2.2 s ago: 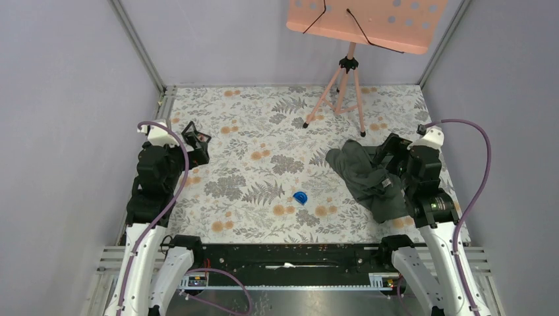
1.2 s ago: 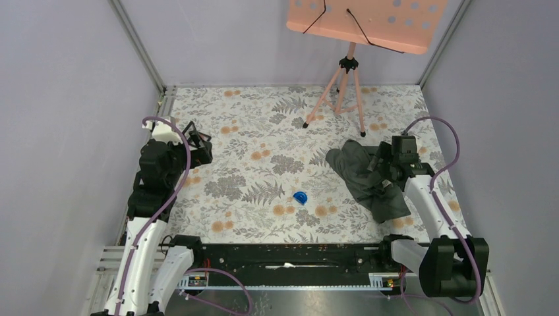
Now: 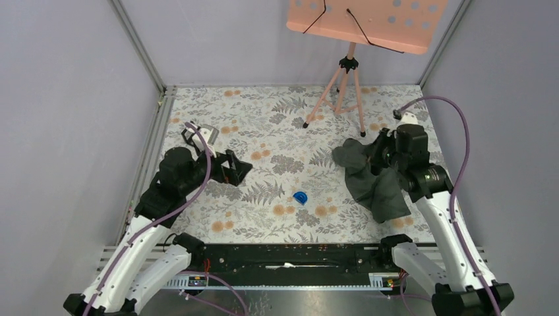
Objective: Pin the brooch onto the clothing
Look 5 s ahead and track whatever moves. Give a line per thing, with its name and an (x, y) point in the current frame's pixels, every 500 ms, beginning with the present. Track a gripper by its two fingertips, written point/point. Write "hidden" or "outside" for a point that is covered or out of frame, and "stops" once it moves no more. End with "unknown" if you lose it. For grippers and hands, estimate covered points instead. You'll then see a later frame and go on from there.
dark green T-shirt: (373, 178) (352, 184) (336, 188) (335, 187) (330, 187) (319, 191) (310, 194) (312, 193) (313, 192) (313, 191) (312, 186)
robot's left gripper: (230, 156)/(252, 164) (280, 178)/(298, 190) (286, 173)/(302, 179) (299, 168)/(305, 171) (277, 157)/(277, 157) (241, 181)/(242, 181) (237, 189)/(237, 189) (237, 186)/(237, 186) stops
robot's right gripper: (365, 150)/(365, 150) (308, 157)/(308, 157) (301, 151)/(301, 151) (307, 150)/(307, 150) (310, 154)/(310, 154) (284, 178)/(300, 172) (321, 181)/(337, 179) (348, 191)/(365, 192) (351, 196)/(360, 198) (351, 194)/(356, 195) (359, 187)/(359, 187)

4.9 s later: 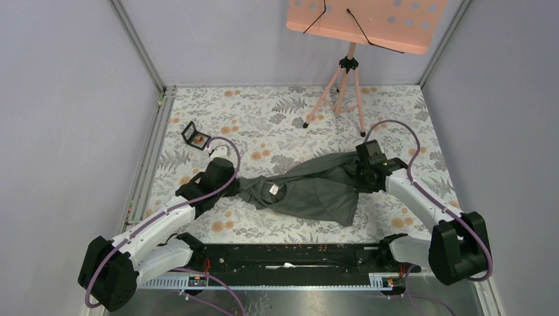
dark green T-shirt: (313, 189) (307, 171) (293, 133) (276, 149) (301, 174) (301, 193) stops
robot's left gripper: (237, 184)/(237, 184) (225, 151)/(225, 151) (199, 109)/(199, 109) (165, 103)/(166, 103) (229, 106)/(230, 105) (231, 129)/(252, 126) (238, 147)/(250, 145) (246, 161)/(252, 160) (242, 157)/(247, 156) (241, 140)/(241, 140) (224, 135)/(227, 134)
robot's right gripper: (357, 190)/(357, 190) (374, 160)/(374, 160) (410, 111)/(410, 111) (428, 106)/(428, 106) (402, 101)/(402, 101) (370, 127)/(384, 130) (366, 145)/(384, 149) (361, 156)/(378, 160) (358, 160)/(374, 164) (356, 165)/(373, 169) (355, 172)/(372, 175)

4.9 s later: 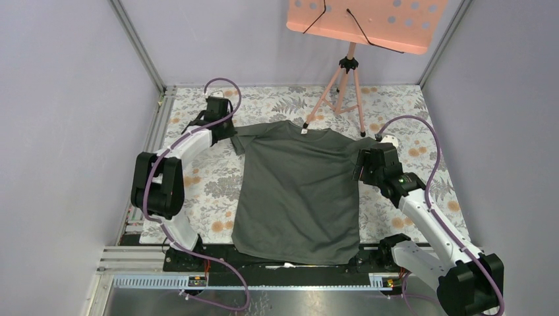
robot's left gripper: (229, 132)/(231, 132) (209, 138)/(223, 131) (217, 145)/(229, 139) (219, 147)/(231, 141) (221, 147)/(232, 141) (241, 166)/(253, 161) (252, 165)/(252, 165) (251, 179)/(251, 179) (244, 180)/(244, 180) (227, 175)/(243, 171) (213, 151)/(235, 143)
robot's right gripper: (355, 172)/(371, 175) (355, 176)/(373, 180) (356, 187)/(372, 192) (355, 196)/(364, 199) (356, 201)/(356, 201) (360, 202)/(360, 202) (360, 202)/(360, 202) (360, 203)/(360, 203) (361, 203)/(361, 203) (358, 196)/(369, 201) (353, 175)/(370, 180)

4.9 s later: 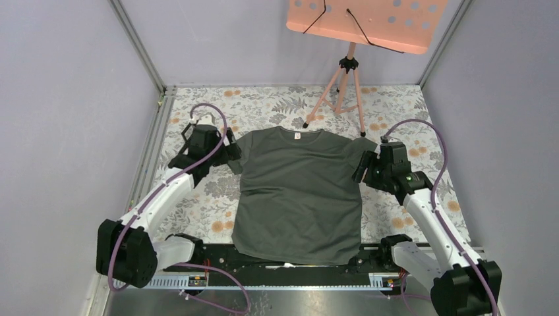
robot's left gripper: (218, 157)/(239, 150) (197, 136)/(216, 127) (197, 137)/(212, 131) (192, 140)/(207, 134) (192, 138)/(206, 132) (193, 140)/(207, 134) (193, 142)/(207, 136) (193, 143)/(207, 137) (195, 142)/(206, 138) (195, 142)/(203, 140) (195, 142)/(201, 141)

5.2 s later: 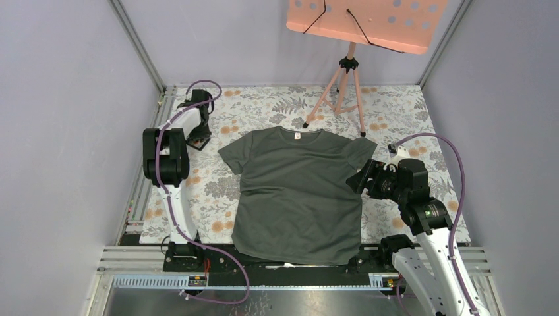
round brooch: (199, 140) (200, 138) hidden hidden (280, 178) (290, 190) (292, 202) (292, 205) (291, 206) (298, 177) (304, 152)
robot's left gripper: (195, 142)/(200, 141) (198, 140)/(200, 139) (202, 132)/(202, 132) (244, 135)/(244, 135) (275, 179)/(275, 179) (284, 191)/(284, 191) (286, 203)/(286, 203) (286, 205)/(286, 206) (286, 207)/(286, 208) (280, 169)/(286, 183) (289, 160)/(294, 168)
robot's right gripper: (347, 180)/(363, 183) (347, 181)/(363, 184) (347, 182)/(364, 185) (340, 184)/(355, 185) (318, 189)/(326, 186) (302, 186)/(306, 183) (296, 194)/(298, 193) (293, 198)/(294, 198) (292, 200)/(292, 200) (301, 171)/(301, 171) (312, 147)/(312, 147)

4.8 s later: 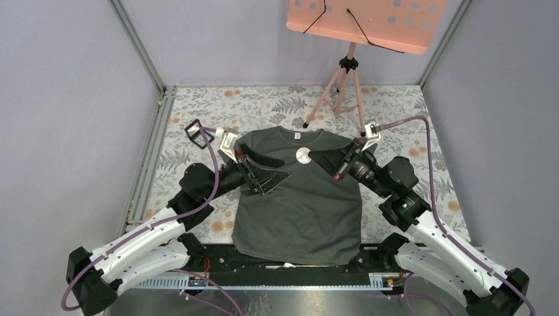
round brooch: (304, 155) (306, 145) (304, 145) (302, 145) (304, 147) (301, 176) (304, 193) (305, 196) (306, 191) (308, 179) (309, 176)
robot's left gripper: (285, 161)/(291, 172) (300, 158)/(303, 161) (302, 151)/(304, 153) (306, 151)/(306, 151) (307, 154)/(307, 154) (301, 184)/(301, 184) (302, 200)/(302, 200) (302, 201)/(303, 201) (304, 193)/(306, 201) (302, 180)/(304, 187) (307, 177)/(307, 179)
robot's right gripper: (309, 152)/(309, 152) (312, 142)/(312, 142) (310, 142)/(310, 142) (309, 143)/(309, 143) (309, 148)/(312, 145) (308, 165)/(314, 160) (306, 185)/(307, 180) (303, 190)/(304, 187) (304, 185)/(304, 185) (308, 171)/(308, 171) (309, 169)/(309, 169)

